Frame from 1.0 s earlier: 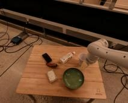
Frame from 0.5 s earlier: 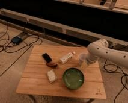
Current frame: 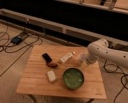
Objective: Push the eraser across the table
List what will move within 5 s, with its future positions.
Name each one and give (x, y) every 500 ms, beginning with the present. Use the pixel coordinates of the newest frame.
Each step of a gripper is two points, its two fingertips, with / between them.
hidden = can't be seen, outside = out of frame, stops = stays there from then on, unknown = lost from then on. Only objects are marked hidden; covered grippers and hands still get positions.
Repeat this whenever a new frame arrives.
robot's right gripper: (82, 70)/(92, 62) (82, 70)/(92, 62) (82, 70)/(92, 62) (82, 70)/(92, 62) (81, 69)/(91, 61) (74, 68)/(83, 58) (62, 71)/(69, 59) (53, 72)/(59, 60) (47, 73)/(51, 61) (45, 72)/(49, 61) (46, 72)/(50, 62)

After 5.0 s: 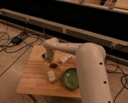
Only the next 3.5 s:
black rectangular eraser: (47, 58) (47, 58) (47, 58) (46, 57) hidden (43, 55) (43, 53) (42, 51)
robot's right gripper: (46, 72)/(50, 62) (47, 73)/(50, 64) (46, 72)/(50, 63) (44, 72)/(47, 64) (41, 70)/(45, 63) (39, 68)/(43, 60) (38, 67)/(42, 59) (37, 64)/(41, 56)

